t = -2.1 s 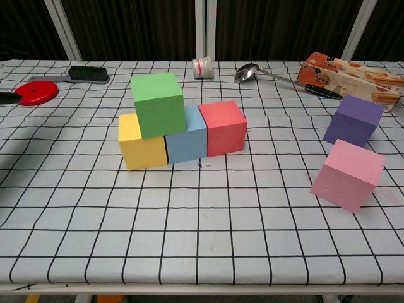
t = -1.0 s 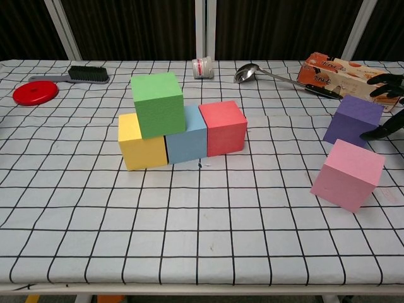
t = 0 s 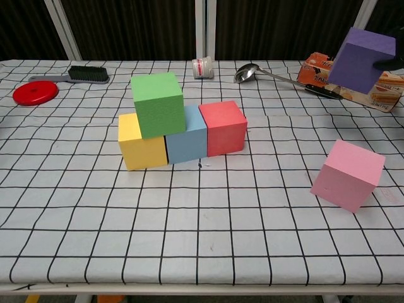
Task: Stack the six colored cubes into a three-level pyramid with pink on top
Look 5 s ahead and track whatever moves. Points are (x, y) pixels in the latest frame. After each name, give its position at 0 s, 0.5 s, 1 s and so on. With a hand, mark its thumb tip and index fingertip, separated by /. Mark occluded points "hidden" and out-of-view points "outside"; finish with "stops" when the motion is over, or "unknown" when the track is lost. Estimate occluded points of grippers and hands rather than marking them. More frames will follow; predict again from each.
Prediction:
purple cube: (362, 60) (270, 52) (224, 78) (215, 85) (209, 93) (204, 97) stops
right robot hand: (374, 65)/(380, 40) (288, 54)/(278, 27) (242, 79)/(224, 51) (232, 86)/(216, 56) (226, 94)/(210, 63) (221, 98)/(205, 67) (216, 99)/(202, 67) (219, 101)/(203, 69) (231, 95)/(208, 60) (276, 79)/(248, 39) (359, 130)/(320, 91)

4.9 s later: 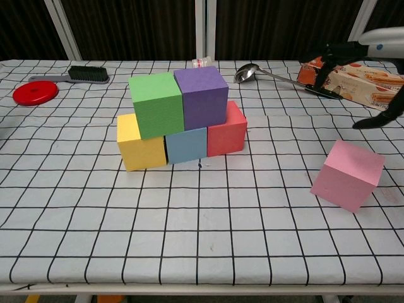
pink cube: (348, 175) (348, 175) (348, 175) (348, 175) (348, 175) (348, 175) (348, 170) (350, 146) (339, 63) (286, 30) (239, 32)
right robot hand: (353, 126)/(316, 90) (383, 146)/(340, 98) (388, 167)/(356, 114) (381, 181)/(362, 122) (368, 193)/(355, 133) (362, 199)/(355, 145) (358, 187)/(354, 145) (361, 161)/(357, 121) (355, 74)/(347, 34) (307, 33)/(292, 3) (260, 34)/(239, 1)

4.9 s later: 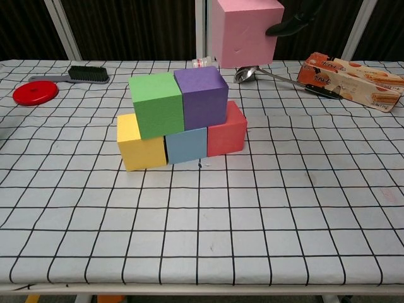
pink cube: (246, 31) (212, 38) (188, 52) (180, 57) (174, 60) stops
left robot hand: outside outside outside outside outside outside outside outside (0, 123)/(1, 68) (57, 133)/(58, 84) (92, 132)/(92, 86)
right robot hand: (266, 33)/(247, 0) (233, 41)/(210, 6) (208, 56)/(179, 19) (200, 60)/(172, 25) (194, 62)/(166, 27) (192, 63)/(165, 28) (193, 65)/(166, 30) (203, 77)/(165, 24) (215, 51)/(193, 0) outside outside

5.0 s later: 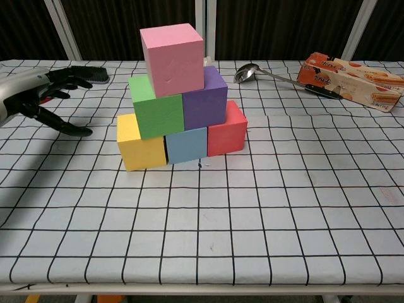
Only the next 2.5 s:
left robot hand: (92, 132)/(92, 86) (106, 141)/(107, 93) (117, 145)/(120, 97) (127, 145)/(131, 98) (114, 138)/(116, 89) (6, 122)/(0, 71)
right robot hand: outside (310, 0)/(294, 0) (317, 2)/(301, 0) (328, 1)/(311, 0) (330, 0)/(313, 0) outside

